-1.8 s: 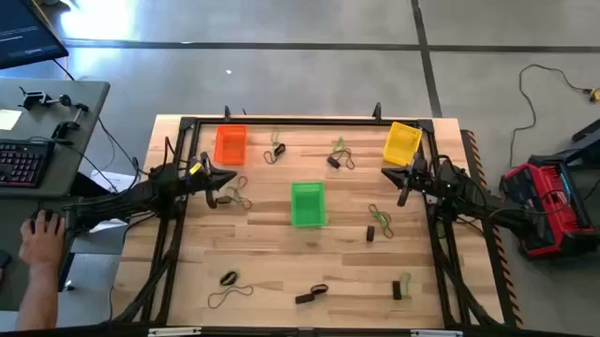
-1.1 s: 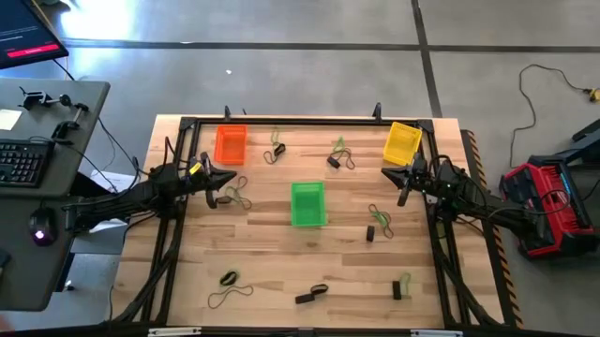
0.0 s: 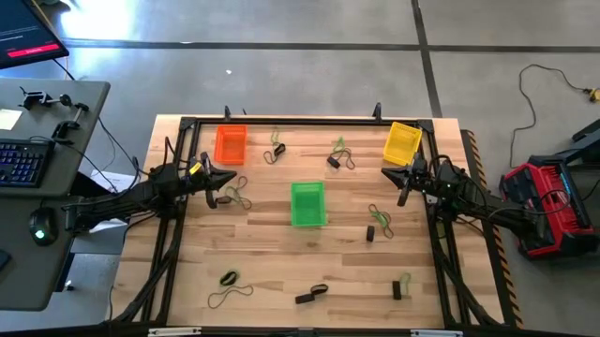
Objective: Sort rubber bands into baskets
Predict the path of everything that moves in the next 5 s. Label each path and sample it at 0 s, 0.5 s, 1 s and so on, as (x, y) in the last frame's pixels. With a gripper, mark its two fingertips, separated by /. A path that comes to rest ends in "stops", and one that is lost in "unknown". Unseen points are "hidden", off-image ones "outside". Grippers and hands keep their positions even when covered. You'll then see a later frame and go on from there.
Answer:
robot's right gripper: (381, 170)/(381, 170) (381, 170)/(381, 170) (381, 170)/(381, 170) (382, 168)/(382, 168) (381, 171)/(381, 171) (380, 174)/(380, 174) (379, 178)/(379, 178) (381, 179)/(381, 179) (378, 189)/(378, 189) (377, 210)/(379, 208) (374, 234)/(383, 232)

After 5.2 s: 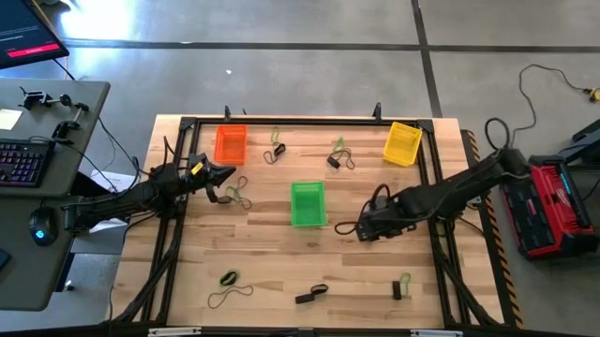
folded black rubber band: hidden hidden hidden hidden hidden hidden (290, 160) (259, 144) (246, 129) (238, 131) (235, 147)
robot's left gripper: (236, 169)/(236, 169) (236, 169)/(236, 169) (236, 169)/(236, 169) (236, 169)/(236, 169) (236, 169)/(236, 169) (236, 171)/(236, 171) (234, 164)/(234, 164) (232, 161)/(232, 161) (223, 162)/(223, 162) stops
robot's right gripper: (370, 237)/(380, 235) (362, 238)/(372, 237) (367, 236)/(371, 236) (366, 237)/(367, 237) (343, 237)/(343, 237) (317, 204)/(317, 204) (295, 169)/(295, 169) (258, 148)/(258, 148) (245, 133)/(245, 133) (238, 135)/(238, 135) (238, 153)/(238, 153)

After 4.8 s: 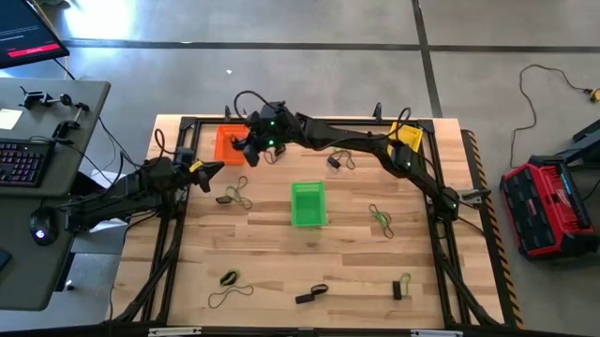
folded black rubber band: (234, 141) (236, 155) (237, 164) (237, 166) (237, 164) (237, 164) (237, 164) (236, 156) (235, 152) (234, 151) hidden
robot's left gripper: (224, 163)/(224, 164) (223, 160)/(226, 163) (230, 159)/(234, 163) (234, 162)/(237, 167) (231, 164)/(235, 169) (235, 159)/(239, 163) (237, 162)/(239, 164) (237, 157)/(237, 157) (227, 152)/(227, 152) (231, 149)/(231, 149) (230, 144)/(230, 144)
robot's right gripper: (235, 146)/(235, 146) (239, 161)/(239, 161) (238, 170)/(238, 170) (239, 170)/(239, 170) (239, 168)/(239, 168) (239, 168)/(239, 168) (239, 168)/(239, 168) (240, 168)/(243, 162) (244, 169)/(248, 161) (254, 159)/(254, 159) (258, 154)/(258, 154)

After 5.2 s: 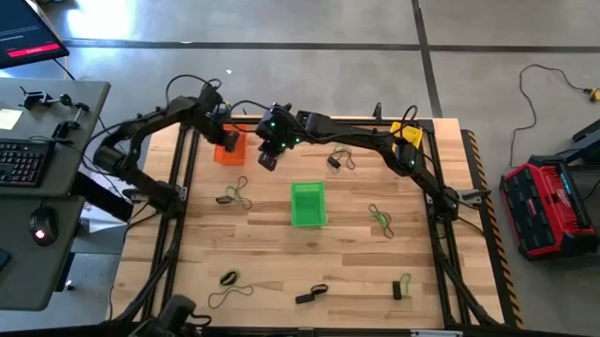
robot's left gripper: (228, 147)/(228, 147) (229, 151)/(229, 151) (227, 149)/(231, 151) (225, 140)/(229, 142) (228, 126)/(228, 126) (231, 126)/(231, 126) (234, 124)/(234, 124) (235, 118)/(235, 118) stops
robot's right gripper: (260, 150)/(260, 150) (261, 148)/(261, 148) (261, 147)/(261, 147) (260, 149)/(260, 149) (255, 145)/(255, 145) (249, 142)/(249, 142) (247, 154)/(247, 154) (252, 158)/(252, 158) (254, 166)/(254, 166) (287, 182)/(287, 182) (321, 224)/(321, 224)

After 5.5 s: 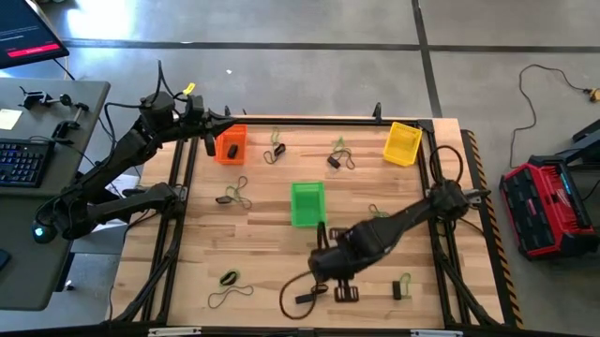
looped black rubber band: (320, 289) (320, 289) (320, 289) hidden hidden hidden hidden hidden (277, 166) (277, 160) (277, 158)
robot's left gripper: (237, 120)/(237, 120) (239, 125)/(239, 125) (248, 134)/(248, 134) (255, 144)/(255, 144) (260, 167)/(260, 167) (262, 182)/(262, 182) (264, 172)/(264, 172) (262, 150)/(262, 150) (267, 149)/(267, 151) (269, 152)/(272, 161) (275, 154)/(277, 162)
robot's right gripper: (335, 273)/(335, 273) (335, 294)/(335, 294) (332, 290)/(331, 282) (325, 295)/(323, 280) (324, 293)/(322, 285) (324, 288)/(324, 288) (320, 259)/(320, 259) (295, 196)/(295, 196) (285, 165)/(285, 165) (283, 159)/(283, 159) (282, 159)/(282, 159)

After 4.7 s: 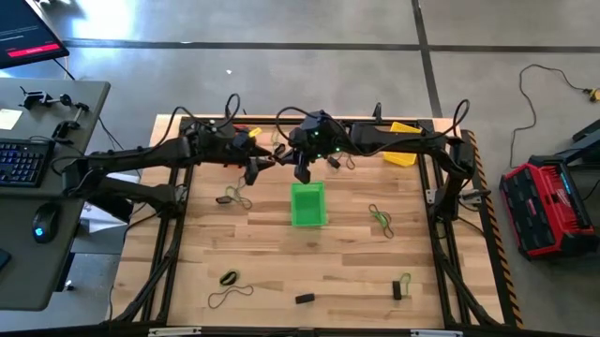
looped black rubber band: (277, 158) (277, 158) (277, 158) (277, 157) (277, 157) (277, 156) (268, 148) (257, 143) (248, 143) hidden hidden
robot's left gripper: (271, 154)/(275, 163) (277, 156)/(278, 160) (276, 154)/(276, 155) (271, 155)/(273, 164) (273, 156)/(274, 162) (274, 155)/(274, 155) (262, 140)/(262, 140) (254, 139)/(254, 139) (234, 138)/(234, 138) stops

